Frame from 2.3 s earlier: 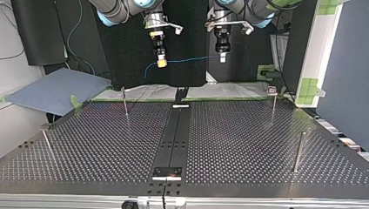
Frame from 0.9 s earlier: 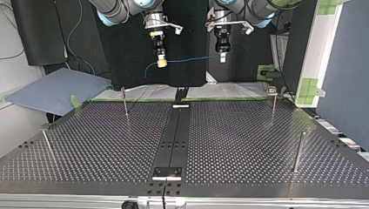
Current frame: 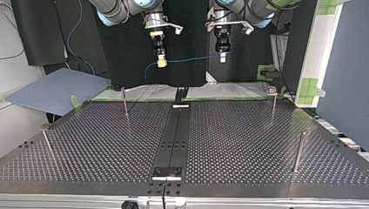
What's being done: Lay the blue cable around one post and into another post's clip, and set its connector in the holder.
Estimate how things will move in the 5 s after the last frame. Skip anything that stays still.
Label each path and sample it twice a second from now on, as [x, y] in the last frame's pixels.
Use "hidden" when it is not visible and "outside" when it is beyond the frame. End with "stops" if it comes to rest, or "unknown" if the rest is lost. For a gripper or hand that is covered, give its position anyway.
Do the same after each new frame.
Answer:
blue cable: [197, 58] [197, 58] [198, 57] [199, 56] [200, 54] [200, 52] [197, 53] [196, 62] [199, 74] [205, 82] [212, 86]
robot's left gripper: [222, 61] [222, 61] [222, 61] [222, 61] [222, 60] [222, 53] [223, 55] [235, 67] [242, 78] [251, 89] [272, 99]
robot's right gripper: [162, 63] [162, 63] [162, 63] [165, 60] [165, 58] [165, 58] [159, 56] [151, 62] [156, 77] [162, 85] [170, 88]

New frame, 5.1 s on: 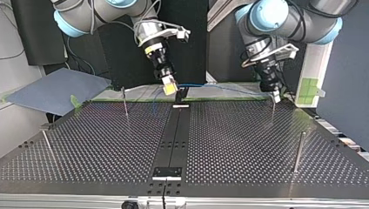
blue cable: [213, 87] [224, 95] [236, 103] [247, 111] [251, 122] [254, 127] [252, 130] [243, 135] [236, 139] [231, 140] [226, 139]
robot's left gripper: [276, 100] [300, 106] [331, 128] [353, 147] [343, 158] [353, 160] [331, 159] [315, 157] [306, 155] [303, 153] [300, 151]
robot's right gripper: [171, 89] [177, 92] [182, 98] [188, 108] [197, 119] [201, 127] [198, 127] [187, 131] [177, 135] [172, 132] [170, 129]

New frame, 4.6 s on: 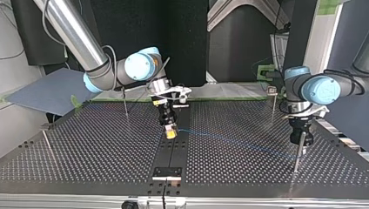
blue cable: [229, 140] [225, 139] [221, 139] [212, 137] [204, 131] [200, 117] [200, 106] [203, 100] [204, 101] [200, 106] [198, 109]
robot's left gripper: [303, 153] [299, 151] [301, 148] [300, 147] [298, 147] stops
robot's right gripper: [172, 132] [167, 128] [151, 123] [131, 117] [106, 108] [93, 89] [104, 71] [112, 53] [110, 51] [95, 61] [88, 74]

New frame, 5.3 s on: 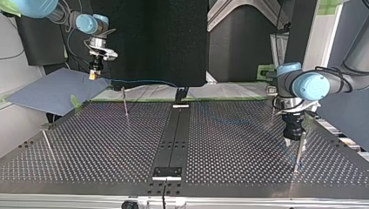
blue cable: [200, 106] [204, 105] [206, 103] [209, 100] stops
robot's left gripper: [295, 147] [295, 147] [294, 146] [297, 140] [304, 128] [302, 114] [298, 106] [319, 115] [333, 124] [327, 135] [341, 142]
robot's right gripper: [94, 77] [103, 77] [109, 78] [113, 78] stops

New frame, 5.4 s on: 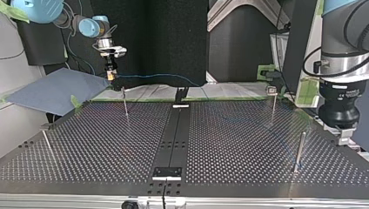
robot's left gripper: [334, 133] [318, 113] [319, 110] [321, 110] [320, 110] [320, 110] [318, 110] [307, 110] [272, 102] [238, 88] [223, 86]

